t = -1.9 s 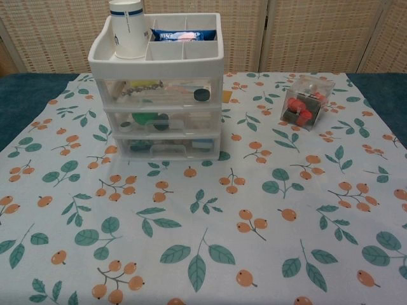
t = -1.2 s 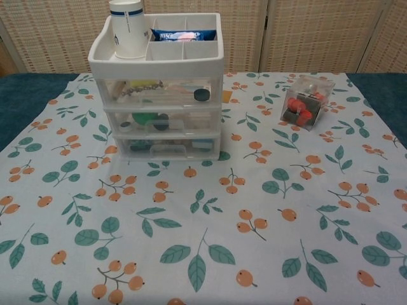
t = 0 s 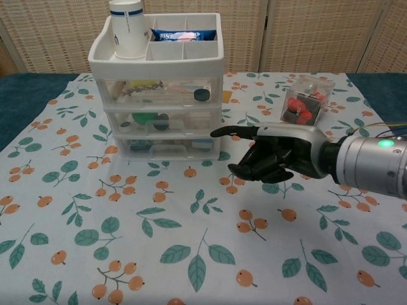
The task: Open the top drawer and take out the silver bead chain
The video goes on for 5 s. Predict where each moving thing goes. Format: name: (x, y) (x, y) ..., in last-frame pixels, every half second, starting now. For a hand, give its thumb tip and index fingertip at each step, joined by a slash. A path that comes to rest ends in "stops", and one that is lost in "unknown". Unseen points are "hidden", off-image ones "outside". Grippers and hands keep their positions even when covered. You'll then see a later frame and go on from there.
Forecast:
clear plastic drawer: (161, 86) (161, 86) (161, 86) (159, 86) (156, 89) (155, 96) (155, 100) (155, 100) (155, 100) (154, 106) (152, 113)
silver bead chain: (142, 89) (142, 89) (142, 89) (140, 88) (137, 91) (134, 99) (135, 104) (135, 107) (135, 107) (133, 114) (130, 124)
robot hand: (228, 166)/(211, 135) (166, 145)/(155, 116) (157, 133)/(149, 104) (146, 131)/(141, 103) (147, 129)/(136, 105) (150, 139)/(133, 115) (162, 148)/(144, 119) (180, 154)/(153, 119) (203, 118)/(176, 84) (206, 126)/(175, 100) (212, 137)/(177, 110)

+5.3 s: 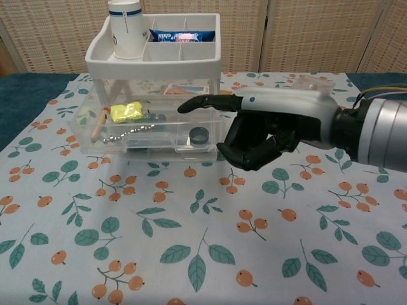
silver bead chain: (128, 133) (128, 133) (128, 133) (128, 134) (128, 135) (129, 136) (128, 135) (124, 121) (163, 88) (249, 70) (273, 148)
robot hand: (218, 145)/(179, 111) (203, 116)/(164, 76) (160, 83)/(130, 71) (146, 115)/(121, 103) (151, 131)/(131, 121) (154, 133)/(142, 128) (154, 131)/(148, 127) (149, 117)/(144, 111) (189, 83)/(183, 76) (276, 66)/(270, 59) (297, 143)/(292, 137)

